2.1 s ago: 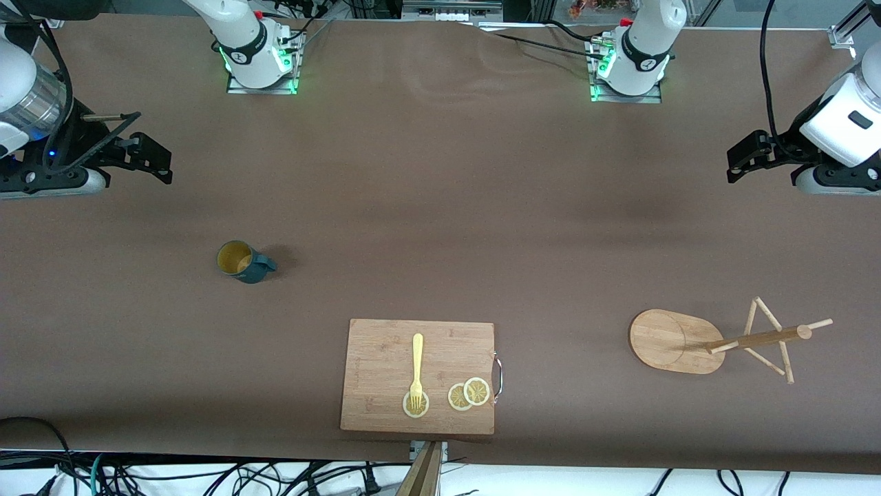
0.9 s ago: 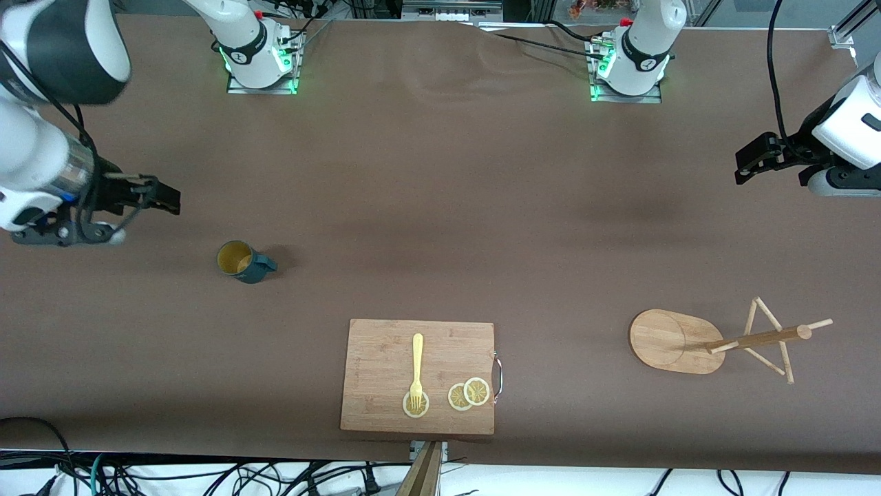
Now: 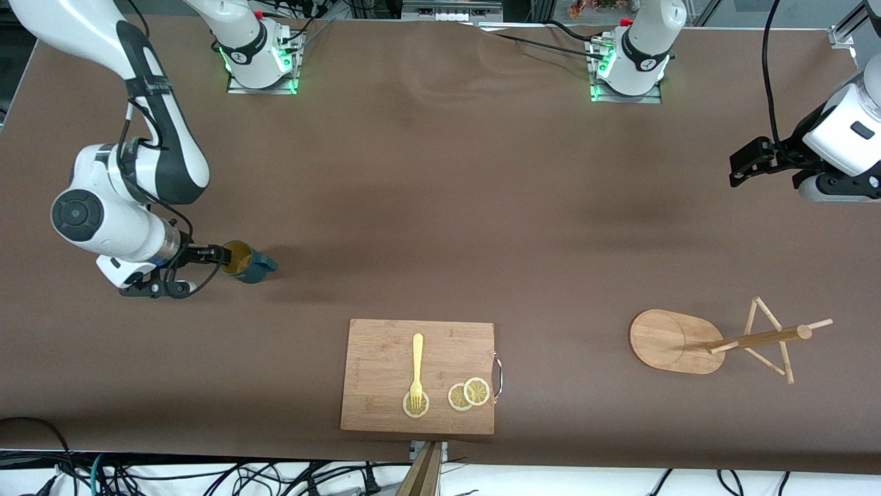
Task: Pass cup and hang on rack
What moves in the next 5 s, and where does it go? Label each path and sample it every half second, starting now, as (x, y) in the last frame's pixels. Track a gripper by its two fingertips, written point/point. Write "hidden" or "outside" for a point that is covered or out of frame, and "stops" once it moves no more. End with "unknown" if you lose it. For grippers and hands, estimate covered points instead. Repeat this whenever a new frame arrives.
teal cup with yellow interior: (244, 262) (244, 262) (244, 262) (274, 260) (386, 235) (501, 207) (518, 201) stops
robot's left gripper: (734, 181)/(791, 182) (733, 181)/(791, 182) (730, 180)/(787, 182) (728, 180)/(785, 182) (727, 181)/(784, 183) (724, 184)/(780, 186) (719, 183)/(775, 186) (720, 183)/(776, 186) (712, 177)/(767, 181) (700, 180)/(748, 199) (692, 180)/(715, 216)
robot's right gripper: (185, 261)/(224, 261) (199, 267)/(237, 267) (216, 264)/(234, 264) (252, 262)/(254, 262) (364, 241)/(366, 240) (489, 201)/(491, 200) (498, 196)/(500, 196) (494, 200)/(506, 200) (464, 206)/(504, 208) (345, 222)/(393, 226) (193, 186)/(246, 187)

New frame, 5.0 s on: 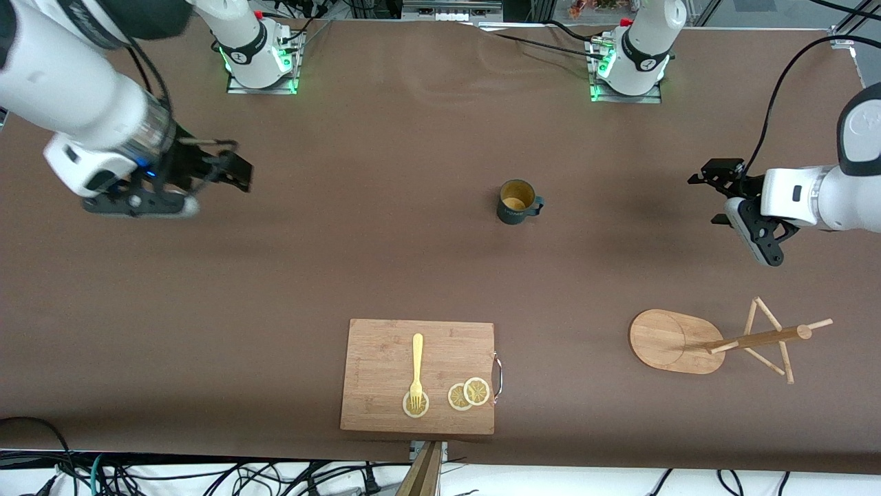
teal cup with yellow interior: (518, 201) (518, 201) (518, 201) (518, 201) (518, 201) (517, 201) (516, 194) (537, 196) (579, 197) (618, 193) (651, 190)
robot's left gripper: (692, 180)/(714, 216) (665, 167)/(662, 207) (614, 165)/(607, 205) (563, 188)/(560, 223) (547, 197)/(546, 231) (537, 205)/(536, 219) (531, 202)/(530, 209) (549, 197)/(547, 205) (584, 199)/(581, 208) (629, 190)/(622, 197) (660, 186)/(651, 192)
robot's right gripper: (191, 185)/(244, 186) (141, 152)/(193, 151) (130, 158)/(185, 157) (119, 163)/(175, 163) (112, 165)/(169, 166) (120, 167)/(177, 167) stops

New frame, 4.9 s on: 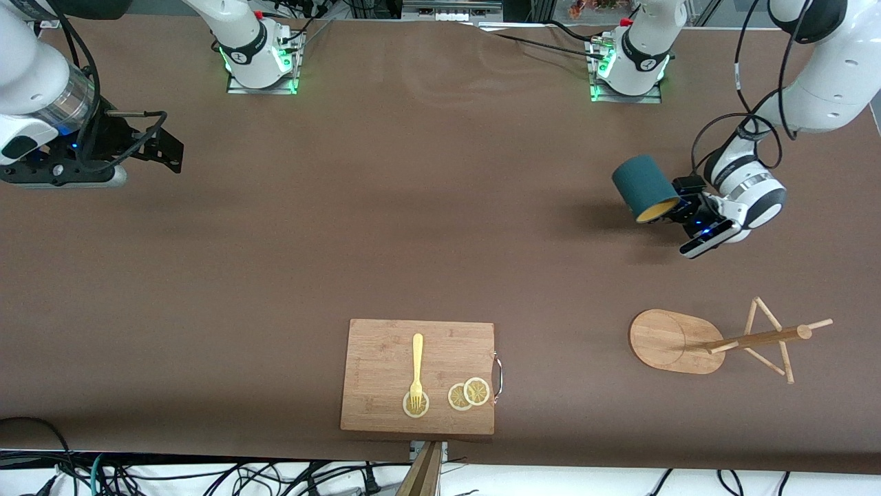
teal cup with yellow interior: (647, 189) (677, 197) (696, 204) (713, 231) (729, 258) (746, 286) (743, 298) (749, 304) stops
robot's left gripper: (653, 185)/(645, 191) (688, 192)/(679, 196) (708, 196)/(699, 200) (730, 222)/(721, 227) (747, 241)/(738, 244) (757, 267)/(748, 269) (748, 279)/(740, 281) (756, 283)/(747, 285) (768, 286)/(754, 289) (788, 279)/(748, 286) (799, 249)/(770, 256)

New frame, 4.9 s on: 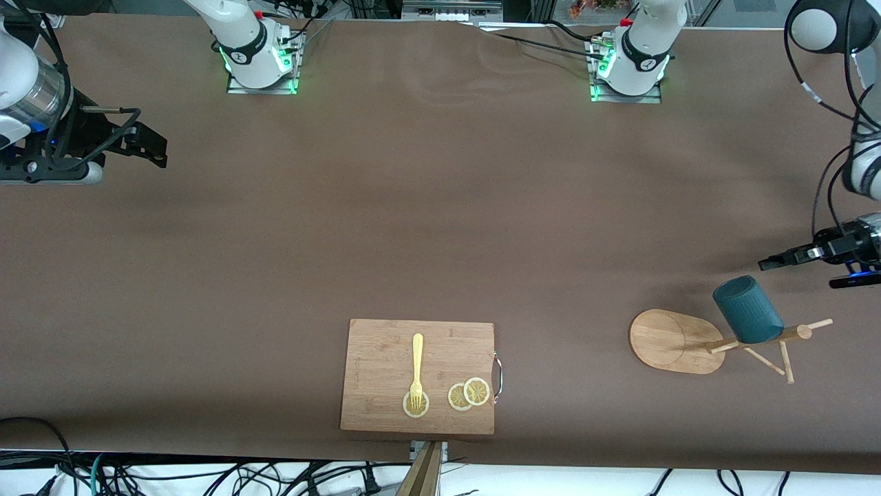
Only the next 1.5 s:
robot's left gripper: (792, 259)/(760, 266) (814, 233)/(800, 238) (793, 227)/(815, 230) (761, 219)/(808, 229)

